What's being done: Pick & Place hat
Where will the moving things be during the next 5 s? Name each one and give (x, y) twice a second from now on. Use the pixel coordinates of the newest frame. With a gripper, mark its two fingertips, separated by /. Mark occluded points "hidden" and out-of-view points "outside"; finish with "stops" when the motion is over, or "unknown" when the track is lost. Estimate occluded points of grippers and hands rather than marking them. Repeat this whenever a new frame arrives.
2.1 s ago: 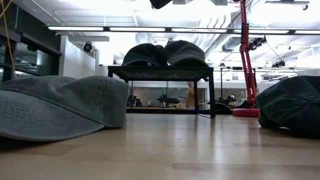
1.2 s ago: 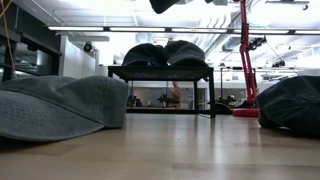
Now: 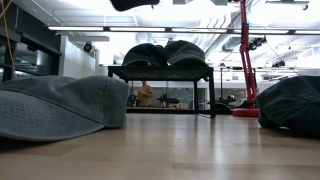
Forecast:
blue baseball cap: (135, 0) (138, 13) (140, 25) (142, 37) (142, 48) (142, 50) stops
robot's left gripper: outside outside (141, 7)/(141, 5) (146, 17)/(146, 15) (147, 36)/(148, 34) (148, 41)/(149, 40) (146, 44)/(151, 37) (142, 30)/(147, 26) (142, 30)/(145, 26) (136, 25)/(139, 20) (140, 18)/(142, 11)
robot's right gripper: outside outside (208, 1)/(212, 6) (213, 6)/(218, 7) (217, 12)/(222, 12) (218, 13)/(223, 13) (218, 13)/(222, 13) (217, 14)/(222, 16) (219, 15)/(224, 16) (214, 13)/(218, 16) (211, 2)/(213, 8)

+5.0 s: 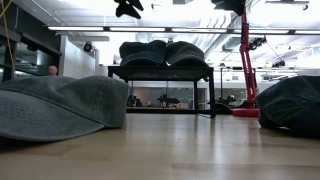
gray baseball cap: (58, 107) (58, 107) (58, 107) (58, 107) (58, 107) (58, 107) (58, 107) (58, 107) (58, 107) (58, 107) (65, 106)
robot's left gripper: (140, 18)/(142, 11) (129, 17)/(135, 7) (120, 9)/outside (62, 4)/outside outside outside (34, 75)/(33, 69) (32, 89)/(41, 81) (25, 94)/(41, 86) (17, 102)/(32, 96) (29, 98)/(29, 97)
robot's right gripper: (211, 2)/(213, 8) (230, 9)/(228, 18) outside/(259, 14) outside/(257, 5) outside outside outside stops

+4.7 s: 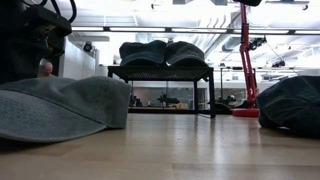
gray baseball cap: (59, 107) (69, 105) (117, 46) (139, 8) (153, 0) (157, 0) (170, 0) (193, 0) (194, 8) (186, 13) (181, 9)
robot's left gripper: (20, 100)/(28, 97) (50, 82)/(50, 82) (116, 7)/(116, 7) outside outside outside outside outside outside outside outside

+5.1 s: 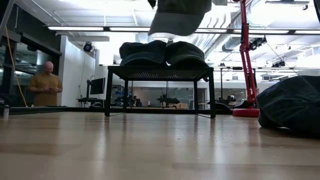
gray baseball cap: (181, 8) (181, 8) (181, 9) (181, 9) (181, 7) (181, 4) (180, 3) (177, 5) (176, 6) (177, 5) (177, 1)

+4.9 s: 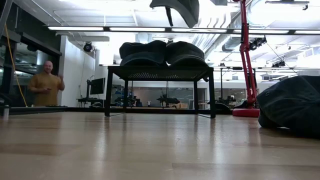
gray baseball cap: (177, 0) (175, 4) (173, 8) (172, 10) (173, 10) (170, 15) (189, 17) (189, 21) (188, 31) (187, 41) (186, 47)
robot's right gripper: outside outside outside outside outside outside outside outside (192, 13)/(192, 13) (188, 28)/(188, 28) (184, 40)/(184, 40)

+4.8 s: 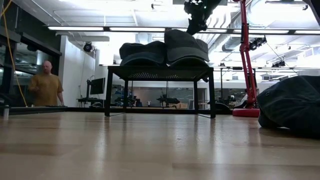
dark navy baseball cap: (301, 105) (301, 105) (301, 105) (301, 105) (301, 105) (301, 105) (301, 105) (301, 105) (301, 105) (301, 105) (285, 87)
robot's right gripper: (185, 37)/(185, 37) (183, 44)/(183, 44) (183, 36)/(184, 37) (184, 29)/(186, 32) (194, 6)/(196, 10) outside outside/(265, 0) outside outside outside outside

